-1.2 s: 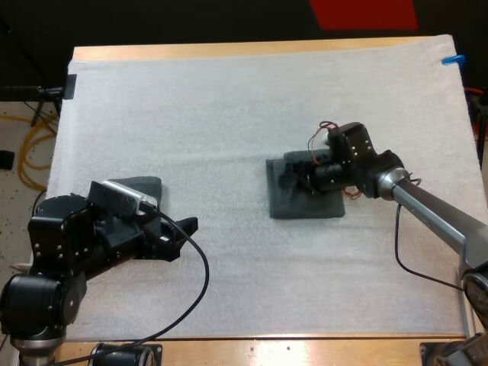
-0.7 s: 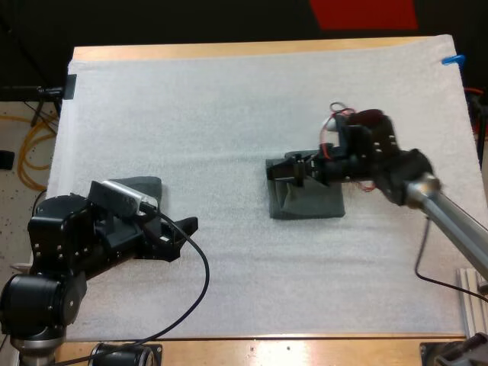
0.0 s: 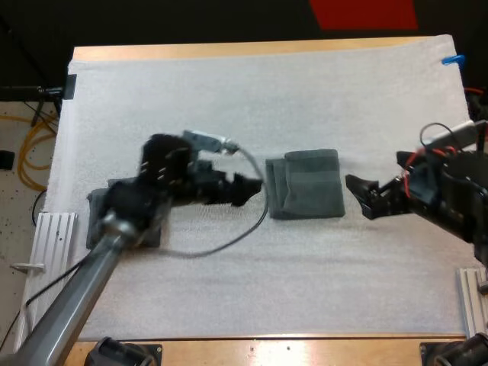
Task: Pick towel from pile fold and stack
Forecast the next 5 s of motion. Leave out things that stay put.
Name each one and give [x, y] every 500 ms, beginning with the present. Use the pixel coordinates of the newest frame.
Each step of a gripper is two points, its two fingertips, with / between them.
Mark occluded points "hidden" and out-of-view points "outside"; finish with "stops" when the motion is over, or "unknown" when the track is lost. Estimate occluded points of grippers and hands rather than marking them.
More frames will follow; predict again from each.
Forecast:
folded dark grey towel: [306, 185] [306, 185] [306, 185] [307, 185] [266, 183] [197, 180] [158, 188] [127, 200] [123, 204] [120, 213] [120, 213]
robot's left gripper: [234, 177]/[265, 178] [259, 181]/[287, 171] [269, 187]/[294, 172] [292, 193]/[320, 179] [303, 191]/[305, 190] [226, 179]/[228, 179] [144, 185]/[145, 185] [114, 195]/[115, 194] [92, 197]/[110, 194] [82, 190]/[105, 187] [144, 171]/[167, 175]
robot's right gripper: [351, 182]/[396, 148] [363, 199]/[410, 165] [365, 198]/[412, 165] [365, 198]/[412, 165] [365, 198]/[412, 165] [359, 204]/[403, 168] [343, 211]/[381, 175] [337, 211]/[371, 172] [335, 215]/[367, 176] [333, 218]/[364, 178] [341, 185]/[379, 152]

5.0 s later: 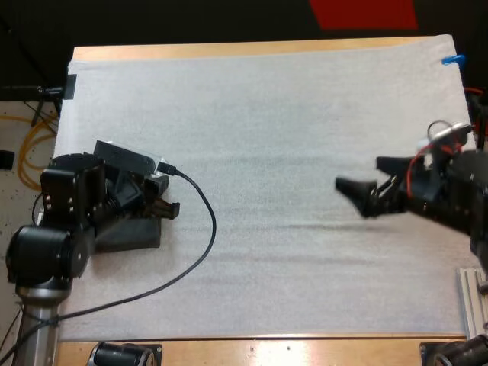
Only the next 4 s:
robot's left gripper: [144, 171]/[167, 175] [104, 181]/[129, 182] [61, 234]/[92, 238] [61, 335]/[93, 340] [73, 336]/[102, 339] [92, 276]/[119, 278] [109, 260]/[134, 261] stops
robot's right gripper: [341, 185]/[379, 152] [422, 167]/[478, 148] [448, 204]/outside [459, 268]/outside [445, 274]/outside [439, 265]/outside [430, 264]/outside stops

